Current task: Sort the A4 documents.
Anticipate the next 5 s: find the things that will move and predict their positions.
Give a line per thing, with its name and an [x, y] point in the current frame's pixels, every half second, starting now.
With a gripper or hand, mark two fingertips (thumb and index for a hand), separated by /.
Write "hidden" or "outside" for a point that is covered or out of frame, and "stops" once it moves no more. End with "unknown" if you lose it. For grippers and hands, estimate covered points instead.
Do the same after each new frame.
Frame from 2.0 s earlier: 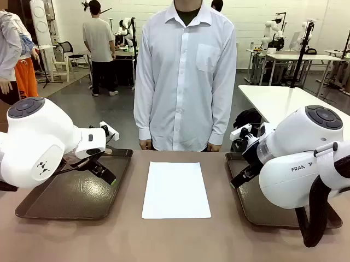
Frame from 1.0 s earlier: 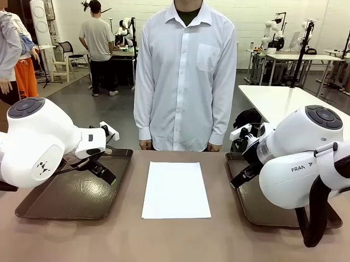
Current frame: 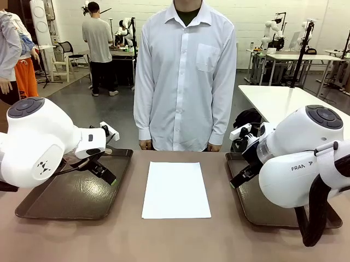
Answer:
white A4 sheet: [175, 189] [175, 189] [175, 189] [175, 189] [175, 189] [175, 189] [175, 189] [171, 186] [173, 155] [171, 139] [167, 129]
hand on the left: [149, 150]/[145, 152] [149, 150]/[145, 152] [149, 150]/[145, 152] [149, 150]/[145, 152] [150, 150]/[145, 152] [152, 154]/[145, 156] [156, 162]/[145, 163] [151, 158]/[145, 159] [151, 140]/[147, 142] [154, 130]/[150, 133] [157, 123]/[153, 128]
hand on the right: [209, 151]/[213, 153] [209, 151]/[213, 153] [209, 151]/[213, 153] [209, 151]/[213, 153] [210, 151]/[214, 153] [207, 150]/[210, 154] [202, 147]/[202, 155] [202, 149]/[200, 155] [195, 136]/[198, 142] [193, 130]/[194, 135] [193, 126]/[191, 129]
robot's left gripper: [113, 182]/[96, 170] [97, 161]/[82, 151] [56, 152]/[52, 144] [54, 148]/[51, 142] [57, 152]/[54, 145] stops
robot's right gripper: [251, 173]/[233, 185] [272, 149]/[254, 157] [313, 127]/[294, 132] [323, 128]/[304, 132] [322, 131]/[303, 135] stops

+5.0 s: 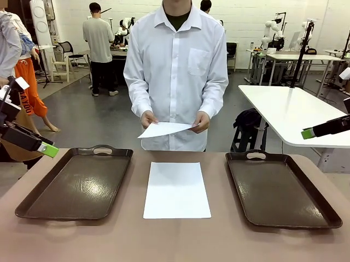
white A4 sheet: [167, 129] [166, 128] [164, 128] [164, 127] [168, 132] [165, 139] [166, 146] [168, 143] [168, 142] stops
hand on the left: [157, 123]/[153, 128] [158, 124]/[157, 125] [159, 125]/[162, 123] [159, 126]/[166, 120] [159, 126]/[166, 120] [156, 127]/[163, 120] [157, 131]/[164, 123] [161, 128]/[168, 122] [161, 128]/[168, 121] stops
hand on the right: [193, 126]/[191, 129] [193, 126]/[189, 129] [192, 126]/[188, 129] [192, 126]/[186, 129] [200, 123]/[199, 129] [254, 134]/[269, 145] [256, 135]/[271, 146] [259, 135]/[272, 146] [256, 135]/[269, 146] [254, 134]/[267, 145] [254, 134]/[266, 145]
robot's right gripper: [322, 132]/[303, 135] [322, 132]/[303, 135] [322, 132]/[303, 135] [322, 132]/[303, 135] [322, 132]/[303, 135] [322, 132]/[303, 135] [322, 132]/[303, 135] [322, 132]/[303, 136] [297, 147]/[281, 145] [258, 154]/[246, 144] [226, 154]/[219, 137]

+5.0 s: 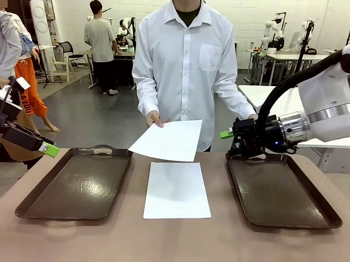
white A4 sheet: [170, 140] [171, 140] [173, 139] [176, 139] [177, 138] [177, 139] [177, 139] [177, 144] [185, 150] [182, 147] [201, 143]
hand on the left: [162, 127]/[170, 119] [162, 126]/[170, 119] [163, 126]/[170, 118] [165, 126]/[171, 118] [165, 126]/[171, 118] [165, 126]/[171, 118] [165, 126]/[171, 118] [155, 130]/[162, 125] [145, 139]/[141, 142] [150, 150]/[145, 152] [153, 149]/[148, 152]
robot's right gripper: [226, 154]/[219, 137] [204, 152]/[198, 133] [194, 150]/[189, 131] [192, 147]/[188, 127] [188, 143]/[186, 132] [189, 138]/[189, 137] [188, 138]/[188, 138] [188, 138]/[188, 138] [188, 138]/[188, 138] [188, 138]/[188, 138] [202, 129]/[202, 128]

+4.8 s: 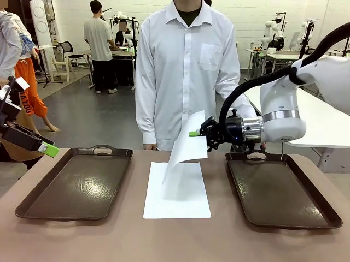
white A4 sheet: [185, 145] [224, 139] [257, 154] [265, 163] [269, 171] [270, 179] [271, 184] [272, 186] [272, 187] [274, 188] [275, 189]
hand on the right: [253, 135]/[265, 148] [253, 135]/[266, 148] [253, 135]/[265, 148] [252, 135]/[264, 149] [252, 136]/[264, 149] [252, 137]/[264, 149] [252, 137]/[264, 149] [253, 137]/[264, 149] [250, 138]/[261, 149] [237, 140]/[245, 149] [223, 143]/[228, 149]
robot's right gripper: [190, 135]/[190, 135] [231, 130]/[231, 130] [260, 141]/[260, 140] [272, 152]/[272, 152] [274, 160]/[274, 159] [282, 168]/[282, 168] [282, 180]/[282, 180] [283, 183]/[283, 183] [284, 185]/[281, 180] [290, 184]/[281, 172] [305, 189]/[288, 176]

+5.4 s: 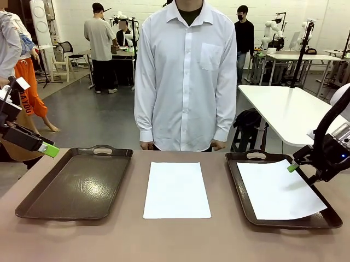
robot's right gripper: [307, 185]/[289, 172] [308, 180]/[290, 167] [308, 179]/[290, 166] [308, 179]/[291, 166] [311, 170]/[294, 161] [317, 105]/[307, 108] [314, 113]/[322, 118] [310, 138]/[318, 140] [303, 144]/[312, 147] [304, 148]/[314, 151] [304, 147]/[314, 150]

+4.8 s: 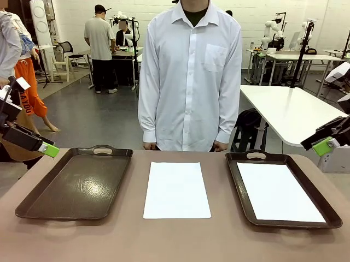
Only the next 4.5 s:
white A4 sheet: [177, 189] [177, 189] [177, 189] [176, 189] [177, 179] [183, 156] [188, 132] [190, 118] [190, 128] [196, 128]
hand on the left: [153, 149]/[148, 151] [156, 140]/[155, 142] [160, 153]/[149, 159] [156, 163]/[148, 163] [155, 154]/[152, 155] [161, 135]/[162, 137] [167, 118]/[171, 122] [172, 113]/[178, 119] [175, 119]/[172, 122] [178, 116]/[174, 119]
hand on the right: [214, 147]/[216, 151] [211, 141]/[213, 146] [203, 141]/[208, 145] [203, 149]/[202, 157] [203, 147]/[203, 157] [203, 140]/[203, 156] [206, 128]/[203, 137] [212, 117]/[203, 122] [209, 124]/[213, 126] [211, 124]/[216, 126]

